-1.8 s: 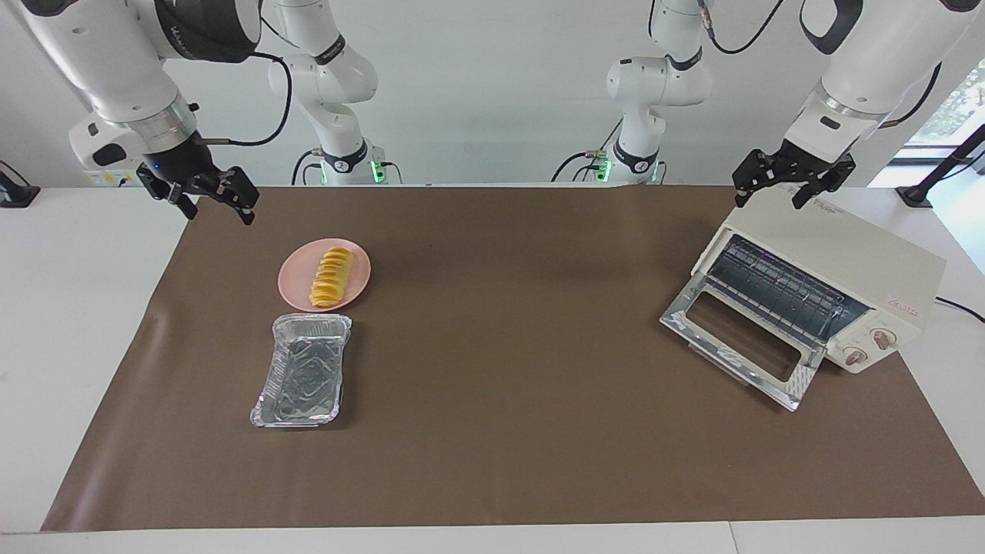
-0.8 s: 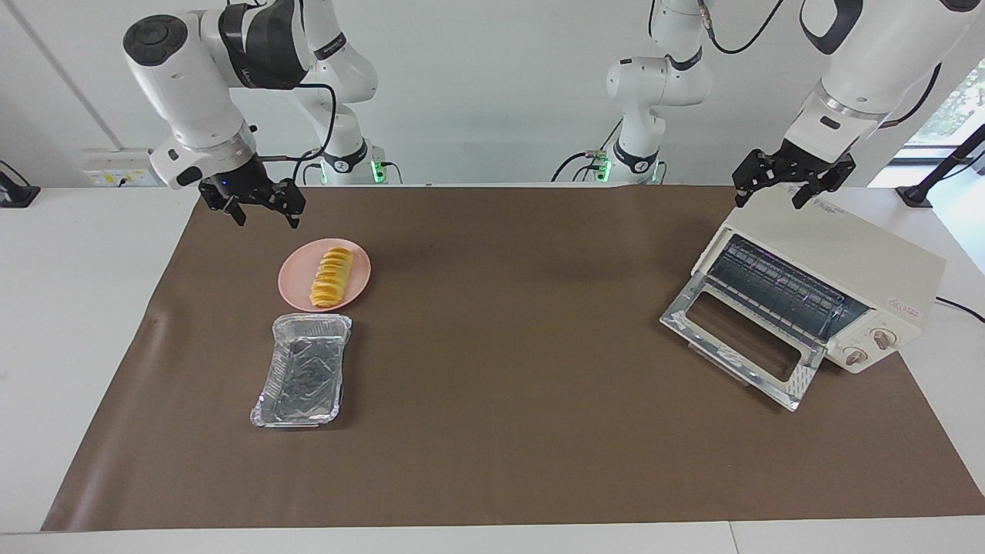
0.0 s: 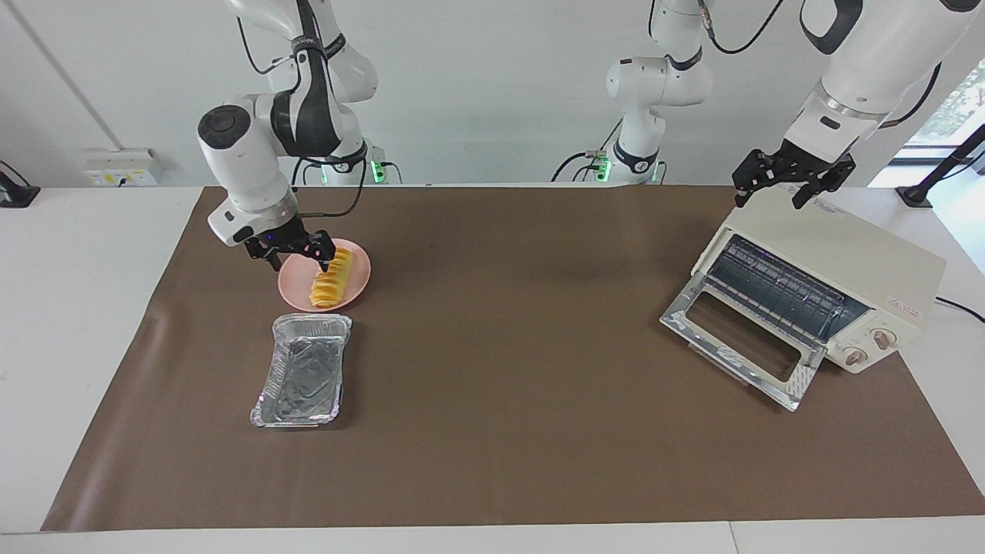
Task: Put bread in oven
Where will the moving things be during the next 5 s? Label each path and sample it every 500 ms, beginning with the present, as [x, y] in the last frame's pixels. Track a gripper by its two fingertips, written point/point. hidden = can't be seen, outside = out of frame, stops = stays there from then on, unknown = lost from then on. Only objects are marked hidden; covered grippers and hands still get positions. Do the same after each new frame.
yellow bread loaf: [331, 275] [331, 275] [331, 275] [331, 276] [329, 269] [308, 291] [276, 333] [297, 378] [306, 379] stops
robot's right gripper: [279, 267]/[324, 268] [301, 278]/[343, 277] [310, 275]/[350, 275] [320, 275]/[346, 275] [330, 271]/[337, 271] [310, 253]/[315, 253] [275, 325]/[280, 325] [293, 374]/[298, 374] [304, 374]/[309, 374] [308, 368]/[314, 368] [276, 368]/[318, 366]

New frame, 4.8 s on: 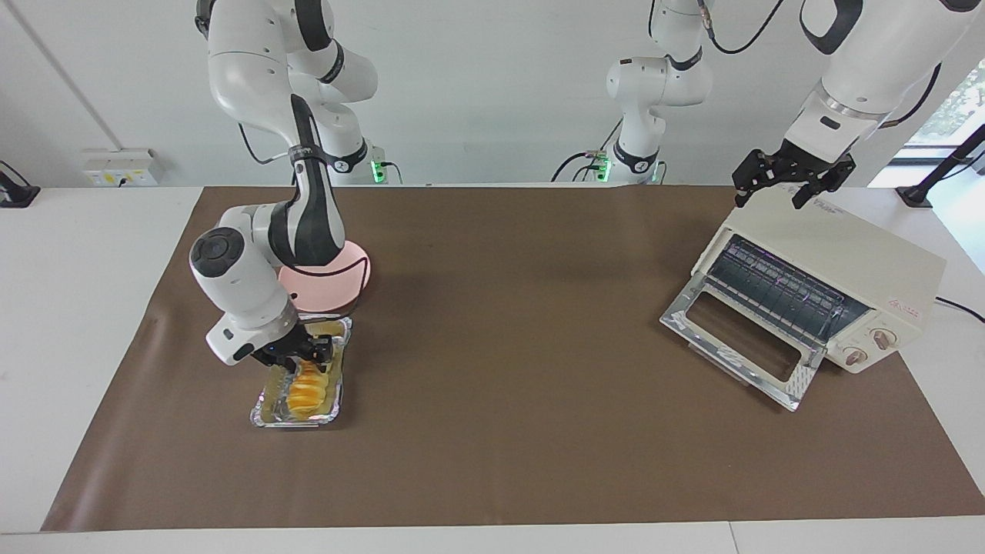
yellow bread loaf: [311, 377] [311, 377] [311, 377] [307, 377] [308, 382] [359, 385] [447, 378] [512, 375] [528, 377] stops
aluminium foil tray: [303, 371] [303, 371] [303, 371] [299, 371] [301, 375] [353, 377] [445, 371] [512, 368] [529, 370] stops
robot's right gripper: [292, 369]/[322, 368] [237, 367]/[284, 365] [240, 366]/[284, 366] [255, 369]/[277, 369] [268, 372]/[269, 372] [308, 378]/[308, 378] [423, 364]/[424, 364] [488, 366]/[489, 366] [494, 365]/[507, 365] [453, 369]/[498, 370] [345, 331]/[395, 331]

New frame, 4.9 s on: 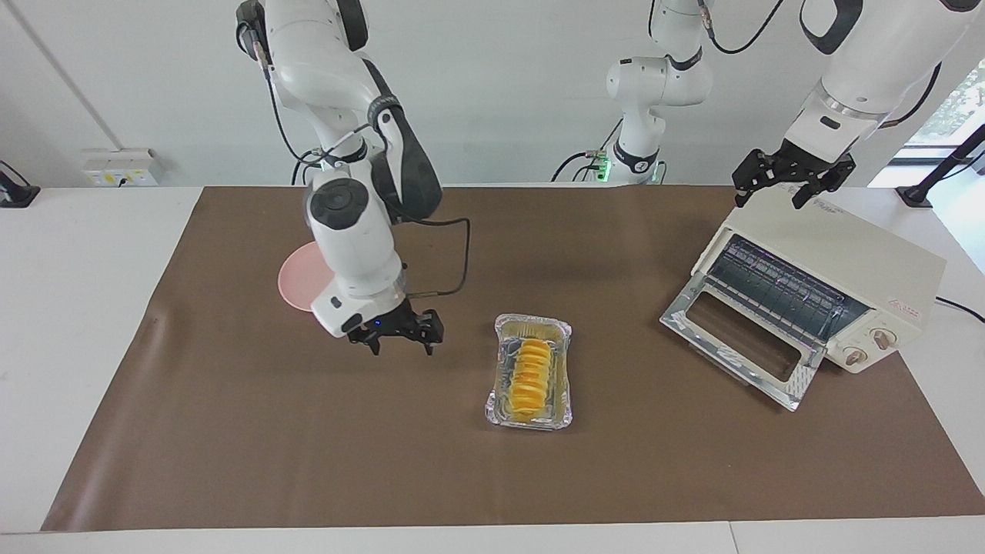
yellow bread loaf: [529, 380] [529, 380] [529, 380] [529, 380] [529, 380] [529, 380] [529, 380] [529, 380] [529, 380] [534, 378] [567, 373]
aluminium foil tray: [529, 372] [529, 372] [529, 372] [529, 372] [529, 372] [529, 372] [529, 372] [529, 372] [529, 372] [537, 372] [573, 369]
robot's left gripper: [744, 203]/[797, 204] [742, 200]/[795, 201] [713, 215]/[769, 219] [573, 279]/[626, 279] [480, 312]/[528, 312] [474, 342]/[519, 342] [471, 352]/[512, 352] [471, 352]/[508, 350] [476, 349]/[505, 347] [492, 351]/[494, 351] [527, 349]/[528, 349]
robot's right gripper: [375, 348]/[423, 349] [267, 264]/[320, 265] [231, 225]/[283, 231] [213, 227]/[266, 234] stops

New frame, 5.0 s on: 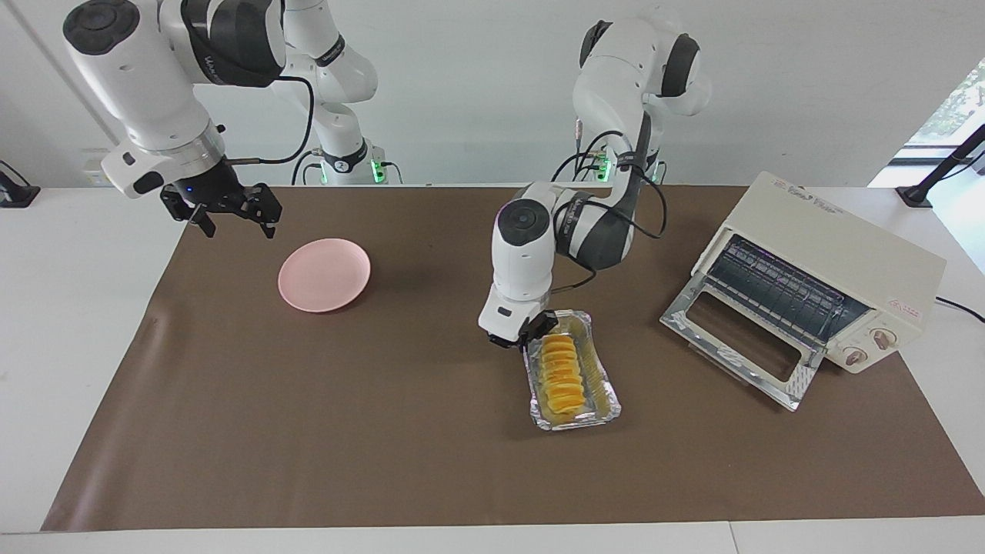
yellow bread loaf: [560, 374] [658, 354] [720, 348] [761, 333] [776, 319] [779, 309] [780, 302] [779, 298] stops
aluminium foil tray: [566, 371] [666, 350] [726, 344] [766, 329] [778, 313] [780, 304] [781, 298] stops
robot's left gripper: [522, 350]/[524, 349] [609, 340]/[611, 339] [671, 349]/[672, 347] [724, 341]/[725, 339] [728, 327]/[728, 325] [734, 316]/[734, 315] [740, 310]/[741, 308] [740, 303]/[740, 301] [743, 297]/[744, 296] [740, 301]/[745, 293] [733, 314]/[754, 281]

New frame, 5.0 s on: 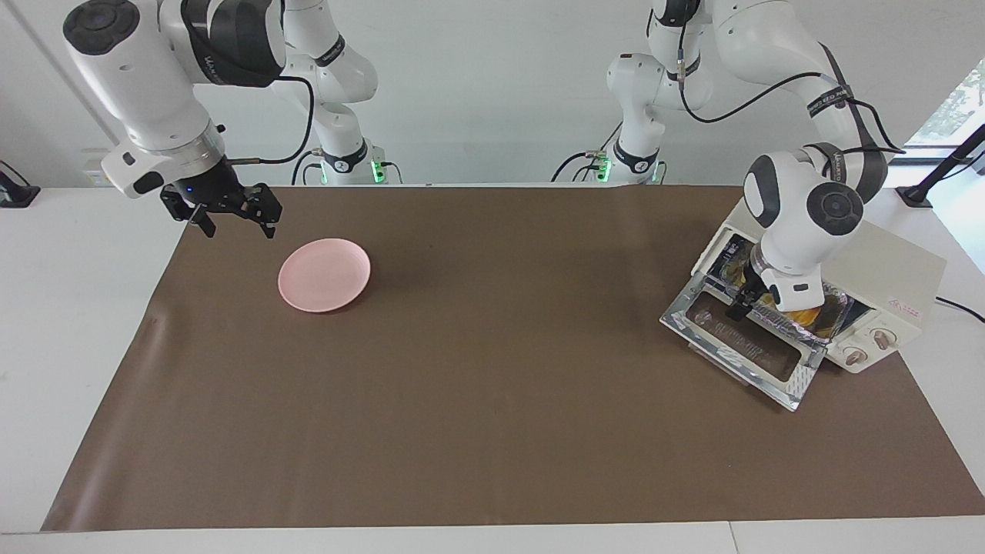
robot's left gripper: [733, 314]/[754, 281] [746, 316]/[771, 283] [753, 300]/[794, 276] [772, 238]/[823, 228] [772, 205]/[826, 203] [761, 199]/[814, 200] [750, 203]/[803, 207] [749, 211]/[802, 215] [756, 211]/[811, 214] [758, 214]/[813, 217] [749, 216]/[803, 219]

